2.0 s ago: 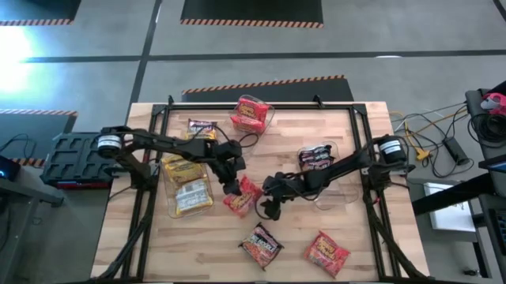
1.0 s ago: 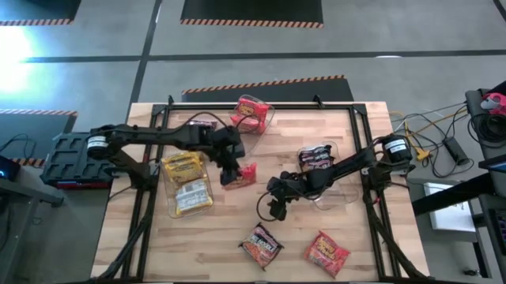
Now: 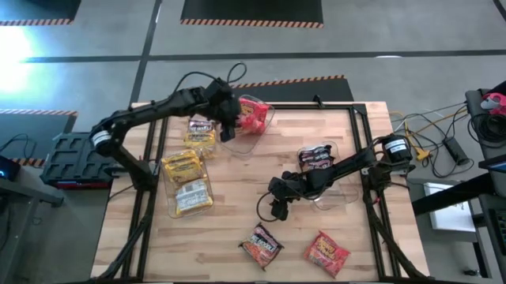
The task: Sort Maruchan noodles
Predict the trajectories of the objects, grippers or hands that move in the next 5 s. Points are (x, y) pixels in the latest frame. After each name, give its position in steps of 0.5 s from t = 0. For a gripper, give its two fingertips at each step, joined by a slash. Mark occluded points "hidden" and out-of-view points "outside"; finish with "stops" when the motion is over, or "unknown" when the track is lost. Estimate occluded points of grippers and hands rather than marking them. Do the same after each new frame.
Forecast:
red Maruchan noodle packet: (244, 126) (245, 129) (244, 135) (244, 135) (243, 137) (242, 140) stops
robot's left gripper: (240, 121)/(241, 125) (240, 127)/(240, 131) (246, 134)/(245, 138) (246, 127)/(246, 134) (245, 113)/(246, 122) (243, 98)/(246, 107) (237, 142)/(239, 151) (240, 182)/(240, 193) (232, 213)/(231, 225) (240, 221)/(239, 233) (238, 220)/(238, 230)
robot's right gripper: (270, 204)/(273, 195) (270, 204)/(273, 195) (271, 204)/(274, 195) (271, 204)/(274, 195) (271, 204)/(274, 195) (271, 203)/(274, 194) (267, 203)/(269, 193) (250, 201)/(253, 192) (257, 206)/(259, 196) (256, 219)/(261, 211) (260, 224)/(264, 217)

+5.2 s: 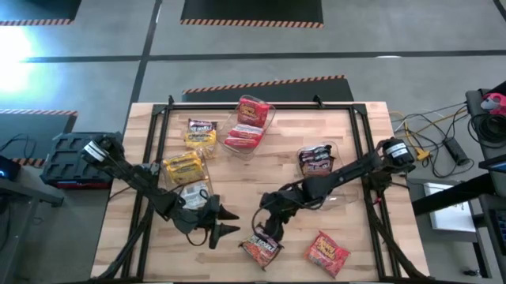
robot's left gripper: (239, 221)/(239, 230) (239, 233)/(240, 243) (235, 258)/(236, 269) (244, 251)/(245, 263) (251, 250)/(251, 261) (247, 253)/(248, 264) (246, 254)/(246, 265) (247, 251)/(247, 261) (249, 251)/(249, 262) (250, 251)/(251, 261) (252, 249)/(253, 259)
robot's right gripper: (263, 232)/(266, 224) (269, 240)/(271, 232) (278, 239)/(280, 230) (284, 232)/(287, 224) (280, 232)/(283, 223) (278, 233)/(281, 224) (269, 243)/(271, 234) (267, 245)/(268, 237) (269, 244)/(272, 236) (266, 245)/(269, 237) (267, 246)/(269, 240)

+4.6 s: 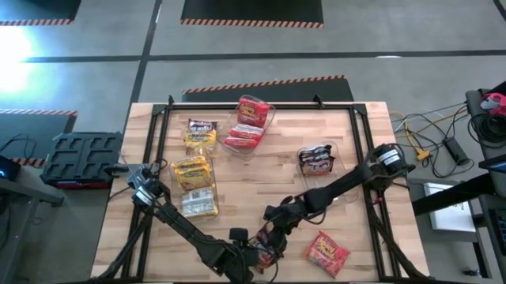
black and orange noodle packet: (262, 250) (261, 249) (258, 246) (257, 242) (265, 229) (282, 198) (299, 174) (312, 168) (315, 166) (318, 170) (321, 175)
robot's left gripper: (251, 250)/(251, 261) (252, 248)/(252, 258) (247, 234)/(248, 245) (242, 228)/(245, 238) (236, 226)/(239, 236) (236, 218)/(240, 227) (240, 201)/(245, 209) (239, 188)/(243, 196) (240, 185)/(244, 194) (241, 181)/(245, 189) (242, 180)/(246, 188)
robot's right gripper: (267, 245)/(269, 237) (268, 246)/(269, 241) (269, 247)/(270, 242) (269, 245)/(269, 240) (271, 240)/(271, 236) (289, 201)/(290, 197) (309, 181)/(310, 177) (324, 170)/(325, 165) (323, 175)/(323, 170) (325, 169)/(324, 164) (332, 172)/(331, 168)

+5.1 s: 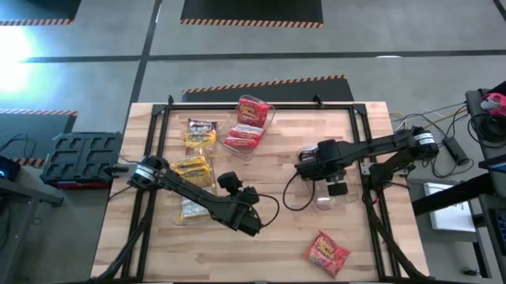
black and orange noodle packet: (322, 176) (324, 181) (327, 189) stops
red Maruchan noodle packet: (327, 254) (327, 254) (327, 254) (327, 254) (327, 254) (327, 254) (327, 254) (327, 254) (311, 245) (296, 237) (296, 237)
robot's left gripper: (243, 180)/(247, 189) (244, 181)/(248, 189) (245, 181)/(249, 189) (245, 181)/(249, 189) (245, 177)/(248, 186) (262, 198)/(264, 208) (285, 237)/(284, 248) (286, 242)/(286, 253) (280, 243)/(280, 254) (281, 238)/(285, 248) (271, 226)/(275, 235)
robot's right gripper: (333, 173)/(331, 168) (340, 174)/(339, 169) (339, 174)/(337, 166) (331, 177)/(331, 169) (336, 202)/(337, 195) (326, 246)/(329, 239) (342, 269)/(346, 262) (344, 269)/(346, 262) (319, 251)/(320, 245) (312, 257)/(313, 250) (315, 251)/(318, 246)

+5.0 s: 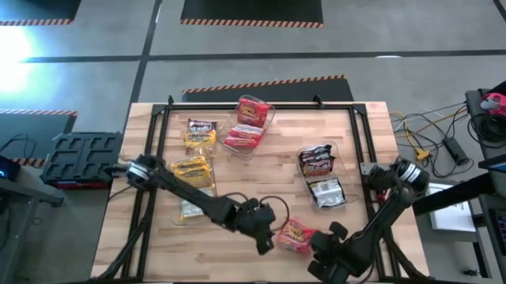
red Maruchan noodle packet: (296, 237) (296, 237) (297, 237) (297, 237) (295, 236) (293, 234) (290, 232) (289, 231) (288, 233) (282, 245) (286, 240)
robot's left gripper: (271, 226)/(275, 235) (274, 223)/(276, 228) (274, 223)/(276, 228) (276, 222)/(278, 228) (275, 223)/(279, 227) (279, 227)/(282, 231) (277, 231)/(281, 233) (278, 228)/(282, 229) (278, 229)/(281, 231) (275, 237)/(274, 240) (279, 233)/(278, 237)
robot's right gripper: (315, 251)/(318, 246) (309, 252)/(312, 250) (312, 246)/(314, 244) (311, 245)/(313, 242) (309, 242)/(311, 240) (304, 236)/(307, 233) (301, 232)/(303, 229) (300, 232)/(302, 229) (302, 239)/(304, 235) (306, 241)/(306, 237) (301, 234)/(302, 226)

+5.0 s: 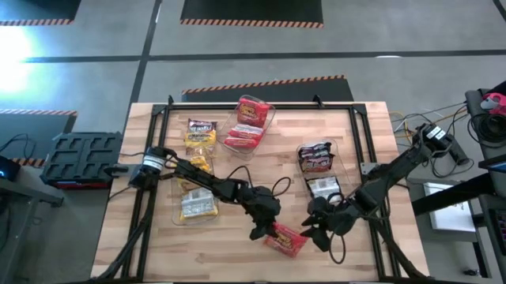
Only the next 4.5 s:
red Maruchan noodle packet: (286, 240) (290, 235) (293, 229) (294, 227) (295, 225) (294, 223) (283, 211) (267, 189) (255, 168) (253, 155)
robot's left gripper: (279, 233)/(278, 237) (286, 223)/(285, 228) (291, 220)/(290, 225) (291, 220)/(290, 225) (280, 202)/(278, 211) (265, 139)/(270, 148) (243, 109)/(251, 116) (235, 112)/(242, 120) (222, 117)/(228, 124) (219, 129)/(225, 137)
robot's right gripper: (301, 234)/(302, 226) (298, 231)/(299, 222) (298, 230)/(299, 221) (298, 227)/(299, 222) (300, 225)/(300, 221) (297, 221)/(298, 217) (290, 216)/(291, 212) (272, 187)/(274, 182) (258, 169)/(260, 165) (255, 161)/(256, 156)

